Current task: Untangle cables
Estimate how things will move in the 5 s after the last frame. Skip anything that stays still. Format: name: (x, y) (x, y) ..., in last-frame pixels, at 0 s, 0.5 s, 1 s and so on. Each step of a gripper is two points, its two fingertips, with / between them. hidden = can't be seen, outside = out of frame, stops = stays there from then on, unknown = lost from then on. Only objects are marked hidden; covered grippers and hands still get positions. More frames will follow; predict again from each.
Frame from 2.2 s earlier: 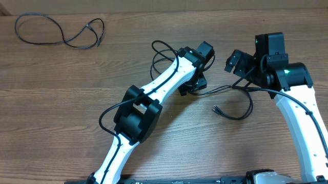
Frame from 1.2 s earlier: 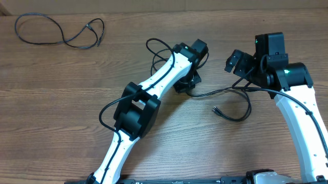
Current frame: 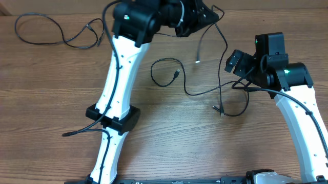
black USB cable: (215, 54) (192, 41) (201, 47) (162, 51) (124, 56) (114, 55) (122, 51) (118, 56) (113, 62) (99, 67) (78, 73)
robot's left gripper: (216, 16)/(216, 16) (206, 2)/(206, 2) outside outside (93, 7)/(93, 7) (93, 9)/(93, 9) (112, 12)/(112, 12) (118, 23)/(118, 23) (111, 40)/(112, 40) (56, 48)/(56, 48) (7, 59)/(9, 58)

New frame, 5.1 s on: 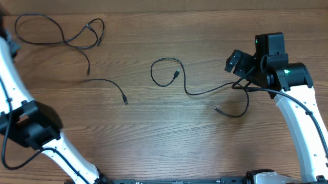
robot's left gripper: outside/(2, 62) (14, 77)/(34, 59) (59, 76)/(83, 63) (56, 85)/(79, 73) (50, 93)/(71, 79) (34, 105)/(52, 88) (41, 105)/(52, 93) (37, 94)/(37, 93) (27, 75)/(33, 68) (73, 65)/(88, 58) (77, 69)/(90, 65)

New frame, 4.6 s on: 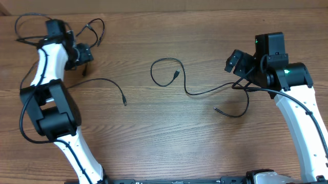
black USB cable: (70, 78) (70, 78) (70, 78) (70, 78) (71, 80) (72, 86) stops
robot's left gripper: (76, 64)/(90, 58) (79, 70)/(91, 66) (86, 74)/(86, 74) (84, 73)/(84, 73) (93, 84)/(93, 84) (93, 91)/(100, 87) (88, 89)/(101, 80) (72, 85)/(91, 67) (63, 90)/(83, 72) (47, 98)/(66, 78) (25, 109)/(44, 88)

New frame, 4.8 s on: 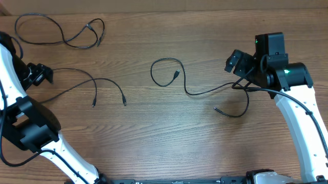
black USB cable: (72, 86) (72, 86) (72, 86) (72, 86) (72, 86) (72, 86) (72, 84) (64, 85) (54, 88) stops
robot's left gripper: (33, 105)/(52, 85) (20, 110)/(40, 90) (22, 111)/(42, 92) (26, 113)/(46, 94) (24, 108)/(40, 89) (35, 108)/(45, 97) (38, 98)/(39, 98) outside (6, 85)/(21, 64) (67, 82)/(82, 63) (95, 78)/(117, 68)

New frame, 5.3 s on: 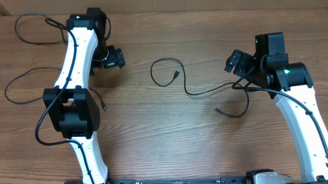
robot's left gripper: (95, 75)/(119, 68) (84, 67)/(108, 60) (57, 86)/(78, 78) (70, 81)/(85, 74) (81, 83)/(81, 83) (86, 77)/(86, 77) (85, 89)/(93, 80) (81, 73)/(95, 62) (118, 60)/(141, 54) (133, 66)/(155, 62) (160, 71)/(182, 74)
robot's right gripper: (229, 62)/(253, 73) (229, 62)/(254, 73) (229, 62)/(253, 73) (229, 62)/(253, 73) (229, 62)/(254, 73) (229, 62)/(254, 73) (229, 62)/(254, 73) (229, 62)/(254, 73) (229, 62)/(253, 73) (227, 61)/(251, 72) (267, 65)/(290, 82)

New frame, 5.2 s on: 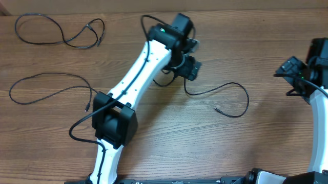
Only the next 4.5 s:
kinked black USB cable: (199, 87) (199, 87) (199, 87) (194, 82) (189, 79) (190, 85) (182, 93) (176, 97) (155, 95) (159, 106)
robot's left gripper: (175, 70)/(195, 77) (198, 72)/(216, 86) (199, 89)/(208, 96) (205, 88)/(205, 88) (206, 67)/(206, 67) (208, 62)/(209, 62) (196, 69)/(196, 69) (192, 65)/(192, 65) (174, 65)/(174, 65) (175, 79)/(176, 79)

